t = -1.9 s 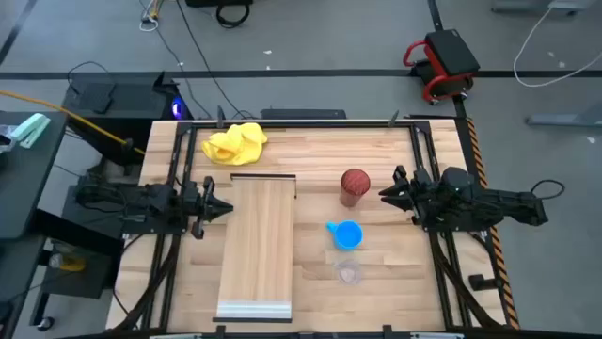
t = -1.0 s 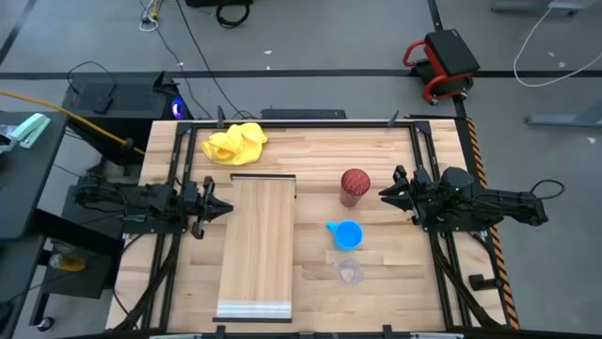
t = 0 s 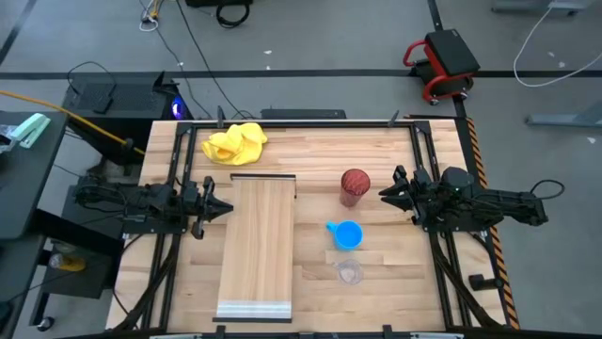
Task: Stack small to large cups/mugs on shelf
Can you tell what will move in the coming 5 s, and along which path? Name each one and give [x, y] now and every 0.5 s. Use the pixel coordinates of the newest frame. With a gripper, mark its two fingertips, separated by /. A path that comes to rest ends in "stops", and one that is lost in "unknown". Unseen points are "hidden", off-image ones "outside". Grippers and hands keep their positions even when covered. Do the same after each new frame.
robot's left gripper: [232, 207]/[232, 209] [212, 190]/[211, 192] [172, 170]/[171, 171] [156, 163]/[155, 165] [157, 163]/[155, 165] [159, 164]/[158, 166] [167, 168]/[167, 169] [177, 171]/[175, 173] [187, 176]/[185, 177] [192, 178]/[190, 180] [193, 179]/[191, 180]
robot's right gripper: [380, 198]/[378, 193] [380, 198]/[378, 193] [401, 176]/[397, 173] [478, 145]/[468, 142] [465, 142]/[455, 140] [400, 188]/[402, 187] [391, 242]/[396, 239] [371, 268]/[376, 264] [360, 270]/[368, 263] [359, 270]/[366, 264] [357, 266]/[363, 262]

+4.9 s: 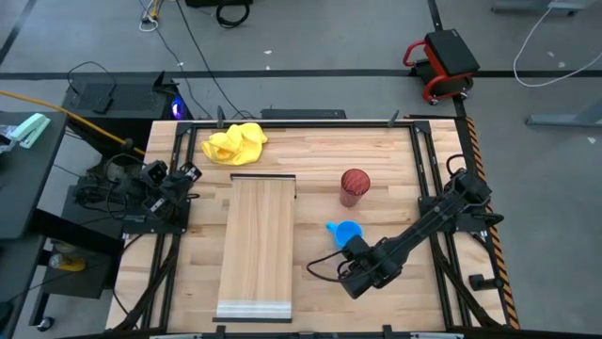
clear plastic cup: [349, 272] hidden hidden [334, 221] [308, 187] [280, 189] [269, 194] stops
robot's left gripper: [193, 179]/[191, 180] [193, 179]/[192, 180] [193, 179]/[192, 180] [197, 176]/[196, 176] [198, 175]/[198, 176] [199, 176]/[199, 176] [200, 176]/[199, 177] [203, 176]/[202, 177] [211, 182]/[210, 184] [232, 189]/[232, 191] [251, 190]/[252, 194]
robot's right gripper: [358, 268]/[364, 263] [358, 261]/[358, 261] [357, 267]/[357, 267] [353, 219]/[353, 219] [322, 167]/[322, 167] [289, 176]/[289, 176] [279, 180]/[279, 180] stops

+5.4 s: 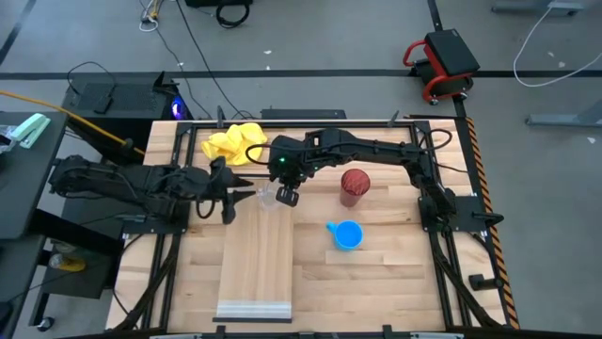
robot's right gripper: [281, 183]/[281, 182] [279, 182]/[279, 182] [284, 181]/[284, 181] [284, 181]/[284, 181] [284, 181]/[284, 181] [279, 183]/[281, 178] [280, 178]/[283, 170] [294, 192]/[297, 185] [295, 190]/[298, 185] [292, 180]/[294, 176] [287, 187]/[290, 183]

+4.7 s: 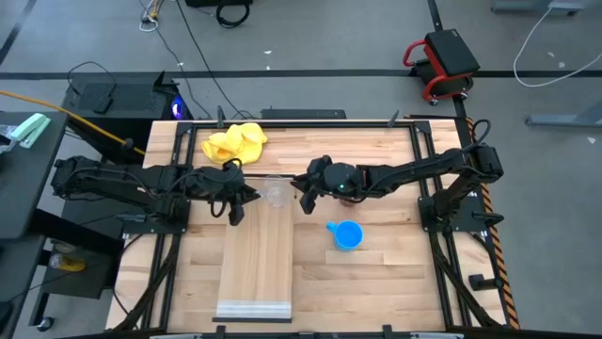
clear plastic cup: [276, 192] [271, 195] [267, 196] stops
robot's left gripper: [259, 193]/[259, 196] [257, 193]/[258, 197] [248, 193]/[249, 196] [247, 191]/[248, 196] [246, 192]/[247, 196] [243, 190]/[244, 194] [230, 187]/[231, 191] [222, 203]/[223, 206] [210, 210]/[211, 212] [206, 203]/[208, 206] [206, 203]/[208, 206]
robot's right gripper: [291, 183]/[293, 179] [283, 190]/[285, 186] [277, 195]/[279, 190] [277, 195]/[279, 191] [277, 199]/[279, 194] [279, 202]/[281, 197] [295, 199]/[297, 194] [354, 211]/[358, 208] [374, 225]/[378, 222] [360, 229]/[367, 225] [354, 232]/[361, 228]

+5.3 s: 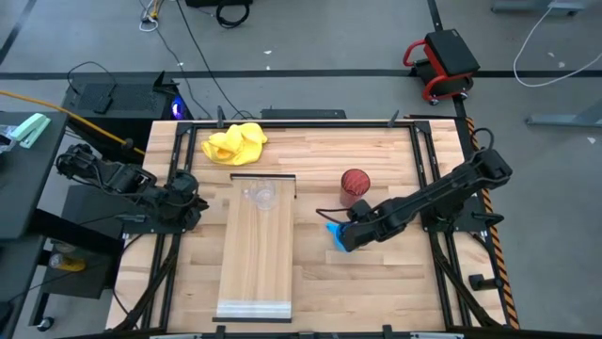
blue mug: [346, 235] [345, 240] [343, 239] [329, 229] [295, 234] [280, 230] [276, 230] stops
robot's left gripper: [206, 203]/[208, 206] [206, 203]/[208, 206] [206, 203]/[208, 206] [207, 203]/[208, 206] [216, 207]/[216, 210] [231, 227]/[231, 230] [241, 234]/[241, 237] [247, 233]/[248, 241] [250, 228]/[252, 239] stops
robot's right gripper: [355, 234]/[361, 231] [358, 233]/[359, 233] [357, 229]/[357, 229] [341, 216]/[342, 216] [304, 220]/[304, 220] [290, 217]/[290, 217] [288, 217]/[288, 217] [287, 218]/[287, 218] [287, 216]/[287, 216] [285, 219]/[285, 218] [282, 219]/[282, 219]

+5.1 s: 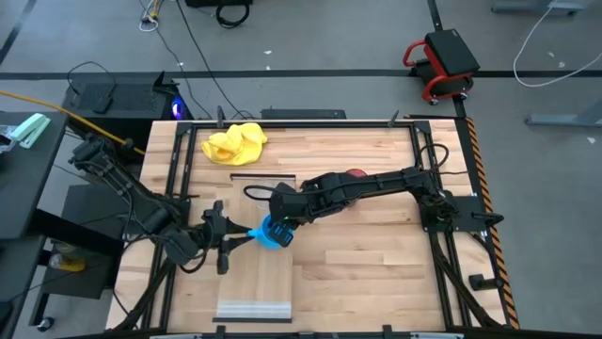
blue mug: [272, 232] [273, 233] [273, 236] [274, 237] [273, 237] [273, 237] [272, 236] [269, 237] [266, 239] [262, 242] [258, 246]
robot's right gripper: [282, 219]/[282, 219] [282, 220]/[283, 219] [282, 227]/[286, 220] [293, 221]/[298, 213] [315, 250]/[320, 243] [314, 246]/[316, 243] [299, 236]/[299, 235] [295, 238]/[296, 237] [293, 238]/[293, 236] [278, 252]/[279, 250] [279, 256]/[279, 255]

